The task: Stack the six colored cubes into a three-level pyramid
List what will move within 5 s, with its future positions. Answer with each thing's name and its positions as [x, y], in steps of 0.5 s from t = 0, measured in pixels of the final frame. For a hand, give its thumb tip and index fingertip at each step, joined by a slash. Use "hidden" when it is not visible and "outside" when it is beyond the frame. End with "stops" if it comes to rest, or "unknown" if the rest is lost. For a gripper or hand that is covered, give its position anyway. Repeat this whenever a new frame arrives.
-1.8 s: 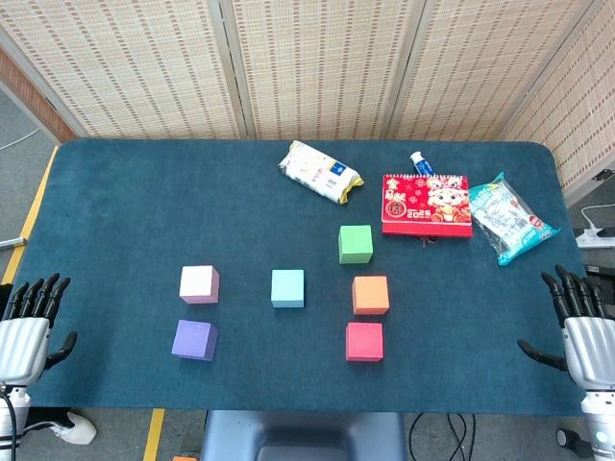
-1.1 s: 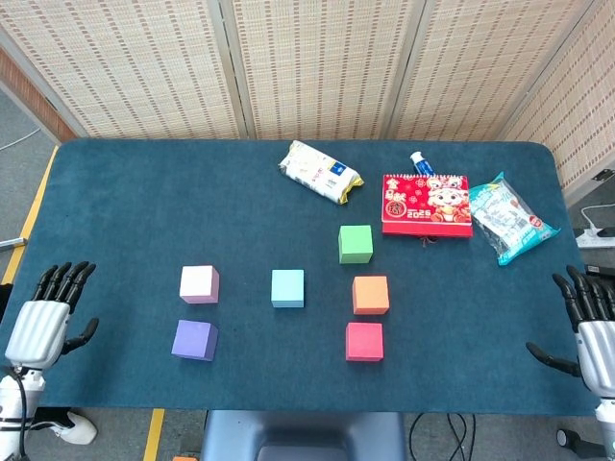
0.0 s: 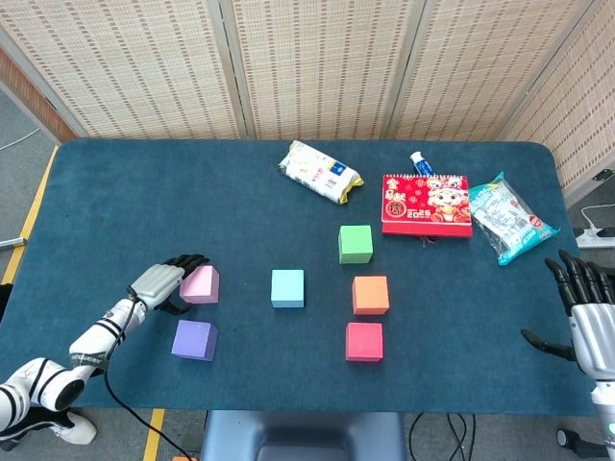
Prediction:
light pink cube: [199, 284] [208, 281] [231, 286] [247, 288] [254, 288] stops
left robot hand: [188, 307]/[209, 259] [201, 297]/[213, 260] [224, 301]/[239, 265] [240, 303]/[256, 267] [248, 302]/[264, 267] [253, 302]/[269, 267] [255, 305]/[273, 265] [248, 302]/[268, 257] [217, 295]/[234, 246] [181, 297]/[192, 246] [169, 301]/[179, 248]
right robot hand: [522, 331]/[546, 259] [524, 333]/[549, 262] [529, 335]/[555, 264] [534, 336]/[562, 266] [538, 337]/[568, 267] [543, 338]/[575, 268] [545, 338]/[577, 268] [530, 336]/[555, 265] [472, 328]/[477, 260] [405, 322]/[395, 266] [384, 317]/[375, 271]

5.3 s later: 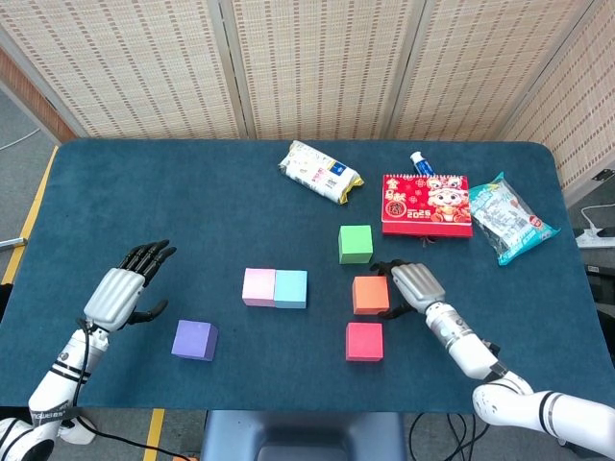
orange cube: [370, 295] [369, 296] [343, 291] [330, 289] [323, 289] stops
right robot hand: [379, 314]/[371, 269] [374, 312]/[370, 274] [348, 308]/[344, 268] [334, 305]/[331, 266] [326, 304]/[325, 267] [325, 306]/[323, 267] [325, 306]/[322, 267] [324, 304]/[321, 266] stops

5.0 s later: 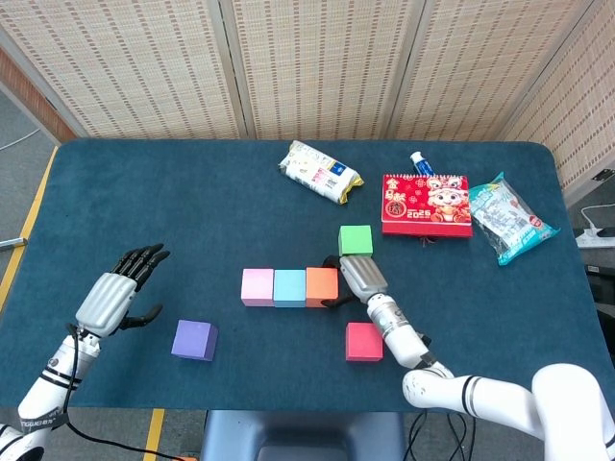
purple cube: [195, 340] [195, 340] [195, 340] [195, 340] [195, 340] [195, 340] [195, 340] [195, 340] [195, 340] [196, 339] [201, 323]
left robot hand: [160, 305]/[169, 253] [161, 305]/[170, 253] [163, 303]/[173, 251] [163, 302]/[172, 249] [162, 302]/[171, 249] [159, 303]/[168, 250] [159, 306]/[170, 253] [162, 318]/[179, 268] [168, 351]/[189, 303] [184, 360]/[204, 313] [193, 340]/[209, 303]
right robot hand: [322, 302]/[323, 265] [325, 309]/[318, 251] [323, 317]/[311, 255] [336, 307]/[316, 245] [346, 293]/[324, 234] [336, 295]/[311, 239] [337, 295]/[313, 237] [377, 287]/[361, 223] [445, 289]/[444, 218] [465, 301]/[471, 229] [478, 303]/[492, 230]

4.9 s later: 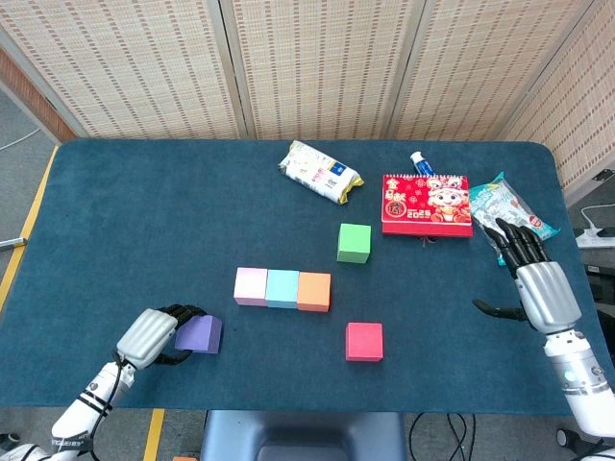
purple cube: [199, 333] [222, 294] [260, 277] [262, 273] [268, 278] [266, 277] stops
left robot hand: [191, 351]/[207, 314] [214, 311]/[230, 274] [253, 290]/[270, 255] [256, 286]/[272, 251] [262, 293]/[279, 256] [262, 292]/[277, 256] [258, 290]/[273, 255] [258, 292]/[272, 257] stops
right robot hand: [474, 302]/[485, 229] [490, 305]/[511, 233] [501, 307]/[525, 235] [502, 308]/[526, 235] [504, 310]/[529, 237] stops

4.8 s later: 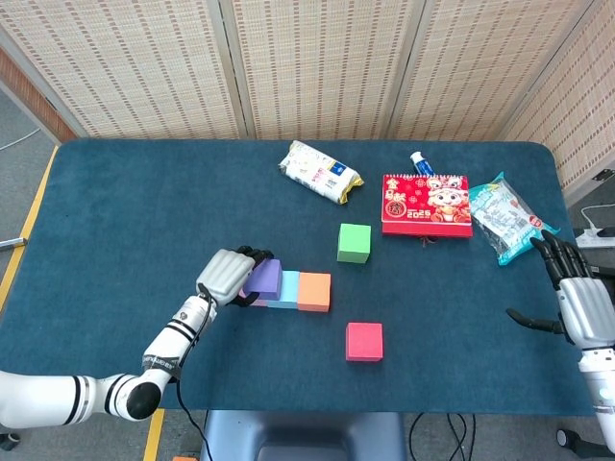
green cube: [354, 243] [354, 243] [354, 243] [354, 243] [354, 243] [354, 244] [356, 245] [349, 269] [323, 276] [308, 279] [303, 280]
left robot hand: [258, 293]/[274, 256] [254, 299]/[275, 253] [227, 288]/[244, 236] [184, 290]/[194, 236] [160, 299]/[166, 246] [155, 302]/[158, 247] [148, 303]/[151, 248] [138, 305]/[142, 251] [136, 310]/[139, 256] stops
right robot hand: [507, 310]/[531, 239] [505, 310]/[529, 238] [472, 302]/[482, 230] [406, 280]/[404, 216] [366, 265]/[363, 214] [355, 260]/[355, 220] [356, 260]/[358, 222] [350, 286]/[349, 244] [322, 293]/[323, 251] [307, 296]/[308, 254] [301, 297]/[303, 255]

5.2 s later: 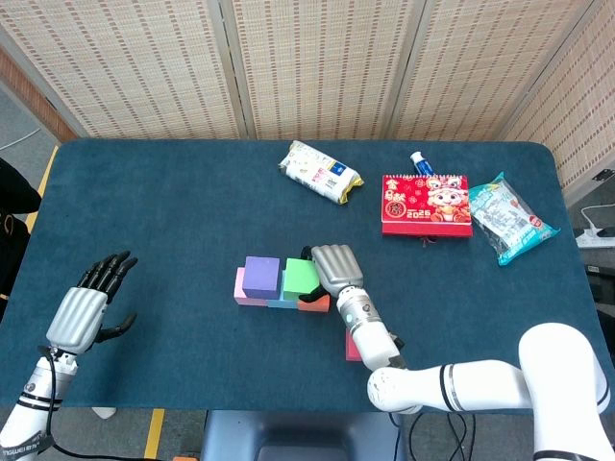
right robot hand: [300, 297]/[302, 255] [298, 297]/[299, 256] [296, 298]/[298, 257] [295, 297]/[297, 257] [295, 297]/[296, 256] [295, 297]/[295, 253] [297, 297]/[291, 243] [298, 297]/[291, 243] [297, 295]/[293, 255] stops

